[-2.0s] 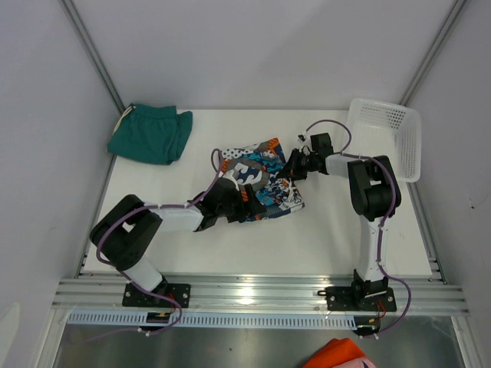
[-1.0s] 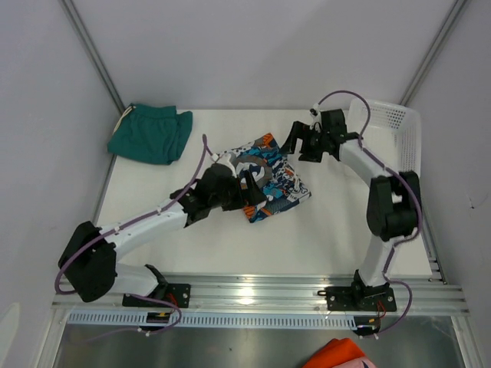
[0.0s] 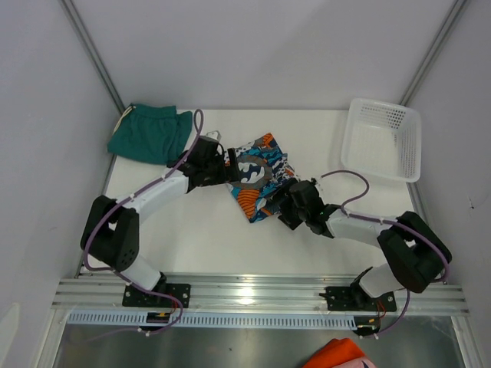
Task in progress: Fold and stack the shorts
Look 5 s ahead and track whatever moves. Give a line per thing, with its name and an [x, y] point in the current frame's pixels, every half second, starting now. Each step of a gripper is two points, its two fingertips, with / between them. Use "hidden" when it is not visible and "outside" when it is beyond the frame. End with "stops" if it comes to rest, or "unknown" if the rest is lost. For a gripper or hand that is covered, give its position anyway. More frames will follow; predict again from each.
colorful patterned shorts: [262, 178] [262, 176] [262, 175] [267, 182] [274, 191] [275, 193] [275, 193] [275, 193] [274, 193] [260, 183] [216, 136]
robot's left gripper: [219, 181]/[241, 177] [216, 178]/[238, 174] [214, 180]/[236, 177] [210, 177]/[232, 175] [225, 174]/[245, 173] [226, 185]/[246, 182] [231, 189]/[250, 187] [232, 183]/[250, 181] [242, 184]/[253, 184] [240, 175]/[240, 175] [191, 125]/[191, 125]
robot's right gripper: [265, 197]/[278, 215] [260, 190]/[268, 206] [276, 198]/[276, 198] [303, 210]/[304, 210] [303, 199]/[318, 205] [303, 196]/[316, 204] [301, 196]/[314, 203] [301, 198]/[312, 204] [300, 200]/[308, 204] [289, 193]/[289, 193] [240, 140]/[240, 140]

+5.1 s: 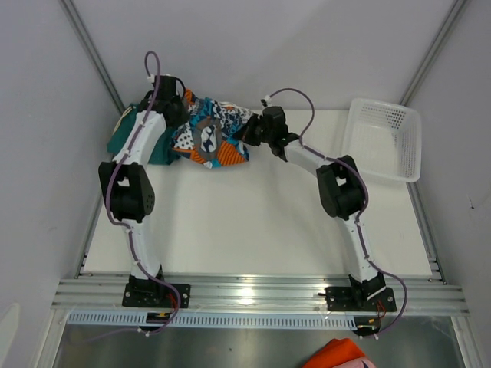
colorful patterned shorts: [211, 131] [184, 120] [180, 111] [187, 124] [198, 119] [185, 107] [158, 124] [152, 127] stops
robot's left gripper: [185, 122]/[185, 122] [160, 109]/[160, 109] [154, 102]/[154, 102] [161, 114]/[161, 114] [182, 116]/[182, 116] [163, 99]/[163, 99] [126, 115]/[126, 115] [114, 131]/[131, 117] [108, 128]/[127, 114] [121, 110]/[143, 99] [144, 145]/[166, 133]
robot's right gripper: [233, 137]/[233, 137] [206, 129]/[206, 129] [204, 120]/[204, 120] [212, 130]/[212, 130] [227, 120]/[227, 120] [209, 102]/[212, 109] [203, 137]/[210, 148] [206, 144]/[216, 153] [210, 144]/[221, 150] [221, 149]/[237, 149] [261, 158]/[283, 153]

